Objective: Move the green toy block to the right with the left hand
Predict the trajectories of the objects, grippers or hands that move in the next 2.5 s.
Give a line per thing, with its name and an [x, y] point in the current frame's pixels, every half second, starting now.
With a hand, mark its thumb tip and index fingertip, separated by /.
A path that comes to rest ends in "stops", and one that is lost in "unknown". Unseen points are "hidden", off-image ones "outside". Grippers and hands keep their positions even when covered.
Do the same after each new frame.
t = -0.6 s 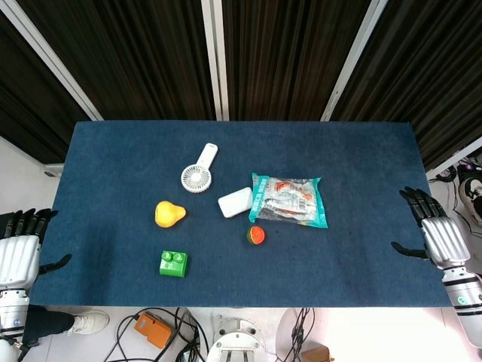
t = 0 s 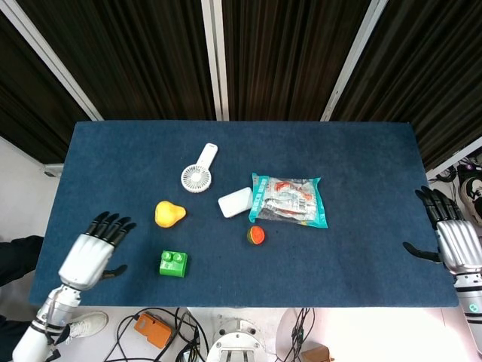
green toy block: [173, 264] [173, 264] [179, 264] [208, 267] [248, 272] [258, 271]
left robot hand: [127, 266]/[136, 225] [160, 284]/[185, 246] [172, 281]/[193, 247] [198, 281]/[223, 253] [241, 284]/[266, 262] [250, 267]/[269, 243]
right robot hand: [403, 243]/[416, 191] [409, 246]/[423, 194] [409, 247]/[422, 195] [411, 247]/[426, 196] [420, 250]/[437, 199] [421, 251]/[439, 200]

